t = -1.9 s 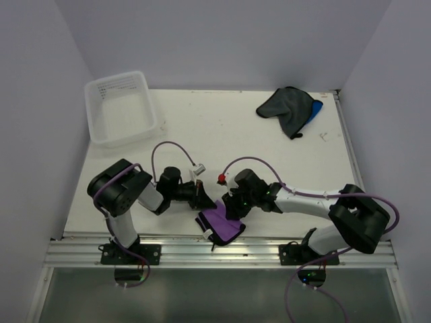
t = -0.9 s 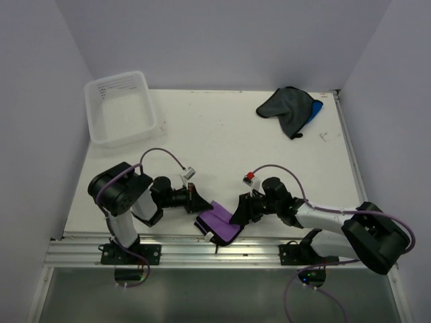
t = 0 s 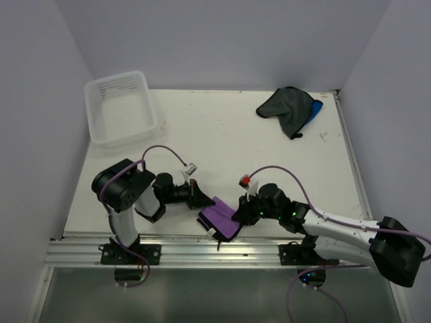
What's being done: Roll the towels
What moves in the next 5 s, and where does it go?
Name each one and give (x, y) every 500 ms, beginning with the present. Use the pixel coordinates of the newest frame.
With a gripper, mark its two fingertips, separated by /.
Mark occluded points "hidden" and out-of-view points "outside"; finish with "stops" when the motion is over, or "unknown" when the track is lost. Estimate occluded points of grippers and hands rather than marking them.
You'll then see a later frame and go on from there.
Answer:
robot's left gripper: (215, 202)/(215, 202) (216, 199)/(216, 199) (216, 196)/(218, 197) (216, 195)/(217, 196) (211, 183)/(214, 184) (209, 191)/(211, 193) (213, 195)/(215, 196) (216, 205)/(218, 206) stops
robot's right gripper: (232, 218)/(233, 217) (231, 219)/(233, 218) (234, 218)/(235, 217) (231, 222)/(233, 220) (226, 223)/(227, 221) (224, 225)/(225, 223) (222, 226)/(222, 225) (222, 227)/(223, 225) (222, 227)/(222, 226) (222, 231)/(226, 222) (218, 237)/(224, 226)

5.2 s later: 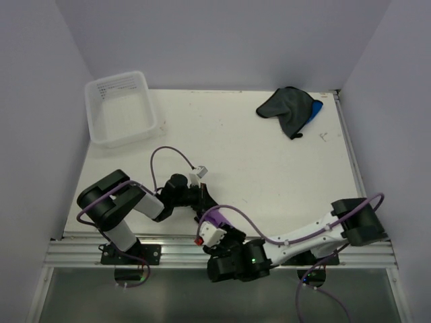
robot's left gripper: (218, 206)/(219, 206) (218, 205)/(218, 206) (216, 205)/(216, 205) (215, 205)/(215, 205) (213, 205)/(213, 205) (211, 204)/(211, 204) (211, 204)/(211, 204) (208, 197)/(212, 198) (202, 186)/(206, 187) (203, 189)/(208, 190) (204, 190)/(208, 191)
robot's right gripper: (218, 238)/(226, 226) (225, 225)/(234, 218) (232, 219)/(241, 218) (221, 219)/(229, 221) (216, 218)/(223, 221) (210, 219)/(215, 221) (209, 221)/(211, 222) (213, 219)/(216, 218) (215, 225)/(218, 223) (209, 228)/(212, 225) (212, 221)/(215, 218)

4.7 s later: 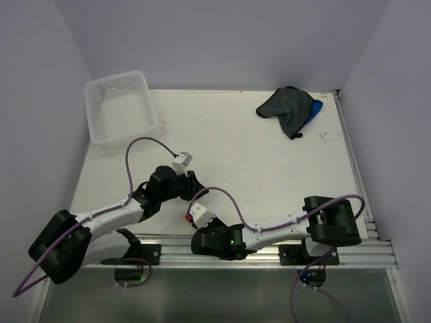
robot's left gripper: (204, 189)/(208, 190) (206, 191)/(210, 192) (212, 193)/(215, 193) (209, 210)/(211, 211) (212, 211)/(213, 211) (211, 210)/(211, 210) (209, 207)/(209, 207) (208, 206)/(208, 206) (207, 206)/(207, 206) (206, 201)/(207, 201) (200, 194)/(214, 195)
robot's right gripper: (211, 224)/(214, 221) (212, 220)/(215, 217) (211, 220)/(213, 217) (213, 220)/(216, 216) (214, 224)/(218, 218) (214, 231)/(225, 219) (212, 222)/(224, 213) (214, 219)/(224, 214) (213, 221)/(219, 218) (212, 226)/(214, 225) (214, 224)/(217, 222)

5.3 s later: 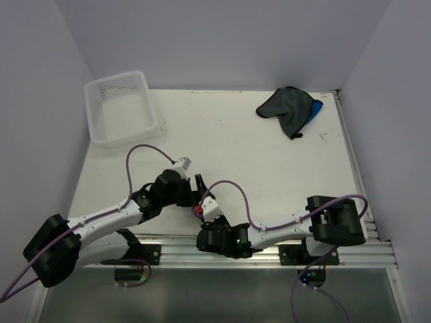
purple towel: (208, 216) (212, 210) (215, 209) (217, 210) (220, 210) (219, 211) (214, 208) (203, 198) (190, 184) (177, 171) (162, 144)
robot's left gripper: (197, 199)/(214, 198) (188, 201)/(209, 197) (193, 213)/(214, 207) (213, 210)/(218, 208) (219, 209)/(219, 209) (216, 209)/(217, 209) (213, 207)/(213, 207) (200, 196)/(200, 196) (188, 177)/(188, 177) (176, 171)/(176, 171) (158, 146)/(158, 146)
robot's right gripper: (211, 221)/(214, 219) (215, 216)/(218, 215) (215, 215)/(218, 214) (219, 216)/(221, 215) (216, 217)/(225, 214) (224, 215)/(237, 212) (234, 211)/(247, 208) (239, 209)/(252, 206) (242, 207)/(255, 205) stops

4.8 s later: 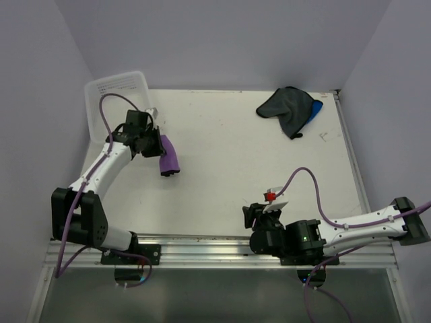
purple towel: (168, 155) (149, 123) (130, 101) (135, 116) (141, 117) (142, 116) (143, 115) (143, 115) hidden hidden hidden
dark grey and blue towel: (291, 110) (291, 110) (291, 110) (291, 110) (291, 110) (291, 110) (291, 110) (291, 110) (289, 110) (286, 112) (282, 113)
robot's left gripper: (164, 153)/(165, 153) (143, 117)/(143, 117) (120, 91)/(121, 91) (134, 115)/(134, 115) (139, 118)/(141, 117) (131, 119)/(149, 112) (127, 115)/(146, 108) (98, 87)/(123, 79) (135, 119)/(160, 116) (148, 120)/(173, 120) (150, 121)/(174, 121)
robot's right gripper: (243, 207)/(256, 204) (248, 206)/(261, 203) (245, 211)/(258, 208) (246, 204)/(260, 201) (242, 205)/(256, 202) (240, 205)/(254, 201) (232, 198)/(246, 194) (255, 129)/(269, 133) (284, 122)/(296, 129) (287, 128)/(298, 134) (289, 137)/(289, 137)

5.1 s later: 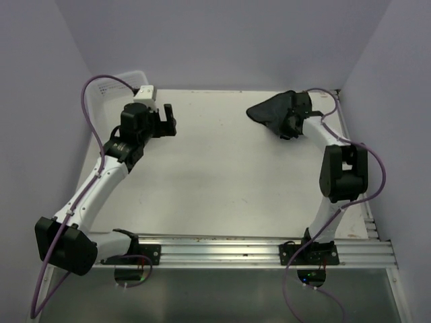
dark grey and blue towel: (281, 113) (256, 156) (251, 165) (251, 165) (251, 165) (251, 165) (251, 165) (251, 165) (251, 165) (241, 168) (227, 170)
robot's left gripper: (151, 121)/(175, 121) (153, 139)/(177, 139) (171, 152)/(190, 152) (200, 151)/(214, 150) (209, 140)/(218, 140) (214, 143)/(218, 143) (216, 143)/(216, 143) (215, 143)/(215, 143) (213, 144)/(213, 144) (207, 141)/(207, 141) (186, 145)/(186, 145)
robot's right gripper: (281, 134)/(281, 134) (244, 177)/(249, 179) (242, 161)/(251, 164) (268, 145)/(272, 147) (272, 135)/(276, 138) (275, 126)/(280, 129) (273, 132)/(279, 134) (271, 131)/(276, 133) (271, 135)/(273, 136) (259, 143)/(259, 143) (260, 147)/(260, 147)

